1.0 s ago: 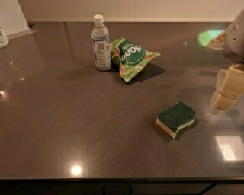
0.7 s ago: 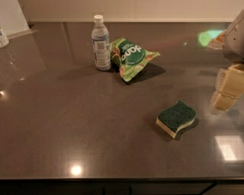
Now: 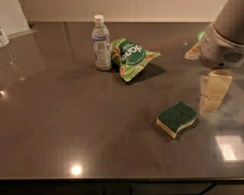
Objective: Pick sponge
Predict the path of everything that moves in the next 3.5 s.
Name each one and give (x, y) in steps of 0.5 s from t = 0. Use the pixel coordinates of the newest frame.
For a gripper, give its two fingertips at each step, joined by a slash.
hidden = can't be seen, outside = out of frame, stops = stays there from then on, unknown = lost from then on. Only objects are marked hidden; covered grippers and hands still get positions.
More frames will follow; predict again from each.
green and yellow sponge: (177, 119) (177, 119) (177, 119) (177, 119) (175, 117) (173, 108) (168, 87) (164, 66)
robot gripper: (186, 58)/(206, 115) (176, 70)/(205, 125) (172, 80)/(204, 136) (169, 91)/(195, 137) (170, 100)/(186, 129) (169, 96)/(181, 117) (165, 75)/(177, 96) (162, 53)/(172, 76)

